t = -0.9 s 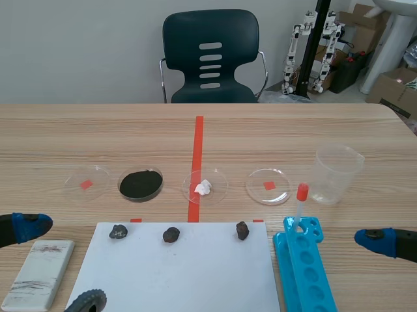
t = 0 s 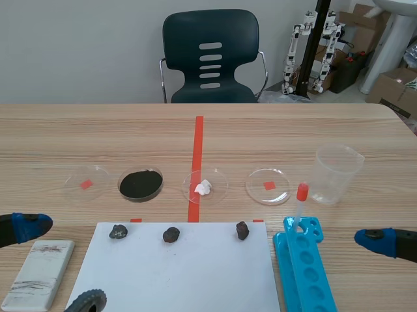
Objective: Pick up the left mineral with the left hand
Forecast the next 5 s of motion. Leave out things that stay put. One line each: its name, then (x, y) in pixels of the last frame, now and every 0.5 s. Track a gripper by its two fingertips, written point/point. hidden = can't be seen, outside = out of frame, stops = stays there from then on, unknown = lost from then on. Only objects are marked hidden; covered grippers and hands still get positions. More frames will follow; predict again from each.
gray mineral rock: (118, 232) (118, 232) (118, 232) hidden (118, 232) (118, 232) (118, 232) hidden hidden (97, 188) (57, 201)
robot's left gripper: (46, 227)/(92, 288) (56, 244)/(101, 298) (65, 210)/(120, 223) (83, 216)/(139, 218) (100, 221)/(135, 221) (100, 229)/(135, 229) (111, 230)/(126, 230) (114, 228)/(125, 227) (109, 184)/(121, 185) (98, 181)/(110, 185) (50, 197)/(62, 202)

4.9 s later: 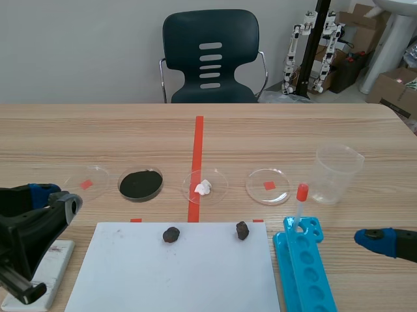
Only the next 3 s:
gray mineral rock: (59, 198) (50, 211) (49, 214) stops
robot's left gripper: (59, 192)/(72, 197) (49, 207)/(61, 215) stops

